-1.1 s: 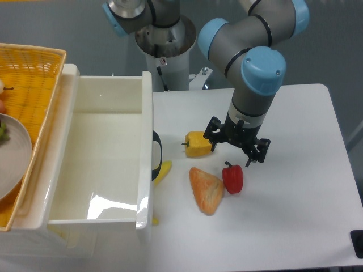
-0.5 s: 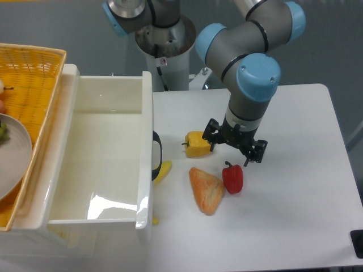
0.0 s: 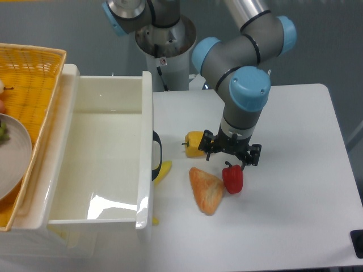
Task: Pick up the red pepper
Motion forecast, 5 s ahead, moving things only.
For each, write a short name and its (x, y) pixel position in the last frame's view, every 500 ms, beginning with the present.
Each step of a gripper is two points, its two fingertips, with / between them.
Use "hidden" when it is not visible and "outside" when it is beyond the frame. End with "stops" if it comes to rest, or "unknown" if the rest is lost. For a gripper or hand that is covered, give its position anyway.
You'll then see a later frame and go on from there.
gripper: (241, 167)/(209, 157) (244, 173)/(212, 171) (245, 178)/(214, 174) (248, 181)/(218, 177) (251, 178)/(222, 174) (249, 178)/(220, 174) (250, 180)/(221, 176) (249, 180)/(220, 176) (243, 180)/(225, 178) (246, 184)/(231, 181) (238, 181)/(222, 175)

